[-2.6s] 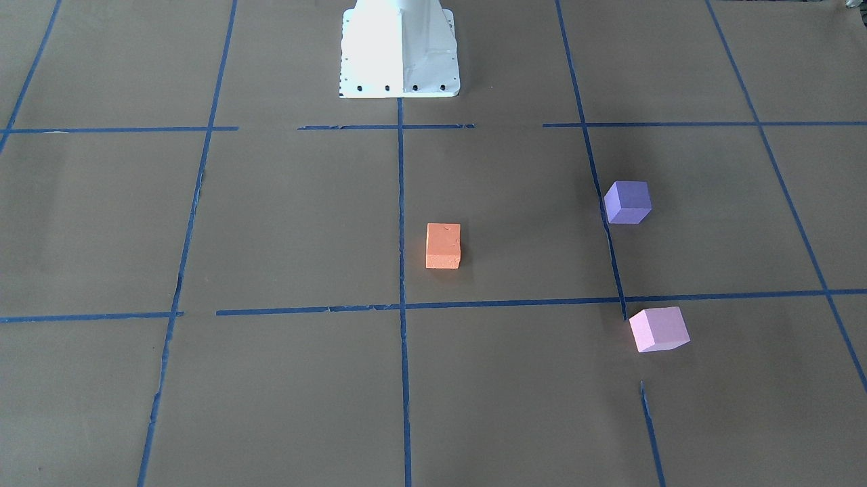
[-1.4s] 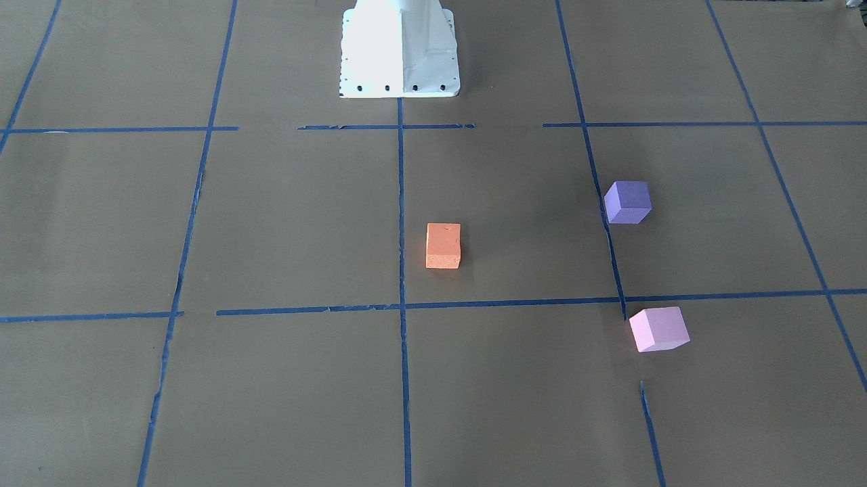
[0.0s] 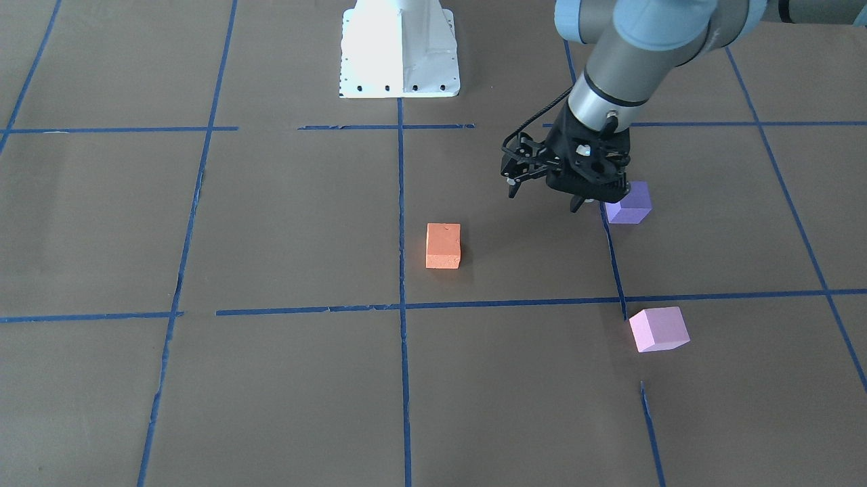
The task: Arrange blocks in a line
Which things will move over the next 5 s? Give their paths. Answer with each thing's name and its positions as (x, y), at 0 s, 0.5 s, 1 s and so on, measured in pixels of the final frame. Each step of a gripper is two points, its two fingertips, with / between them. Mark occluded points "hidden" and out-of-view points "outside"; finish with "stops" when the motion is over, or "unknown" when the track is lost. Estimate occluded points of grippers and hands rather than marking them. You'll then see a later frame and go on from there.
orange block: (443, 246) (443, 246) (443, 246) (443, 246) (443, 246) (443, 246) (443, 246) (441, 244) (468, 244) (534, 244) (600, 245)
robot's left gripper: (571, 208)/(515, 194) (508, 212)/(455, 207) (481, 225)/(432, 225) (471, 229)/(423, 229) (468, 234)/(420, 234) (468, 243)/(421, 243) (468, 247)/(423, 247) (455, 247)/(424, 247) (476, 239)/(449, 239) (559, 236)/(533, 239) (634, 240)/(607, 242)

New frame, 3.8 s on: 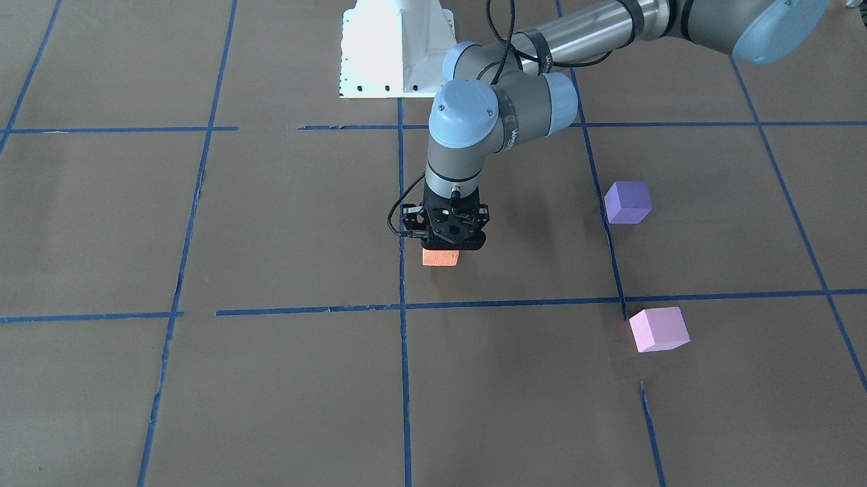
orange block: (440, 243) (506, 244) (572, 244) (637, 245) (643, 249) (642, 254) (641, 260) stops
robot's left gripper: (456, 243)/(430, 242) (526, 235)/(500, 237) (609, 239)/(583, 241) (650, 243)/(624, 245) (657, 249)/(632, 250) (656, 258)/(632, 259) (663, 257)/(626, 259) (667, 254)/(621, 256) (692, 236)/(642, 236) (794, 221)/(739, 219) outside

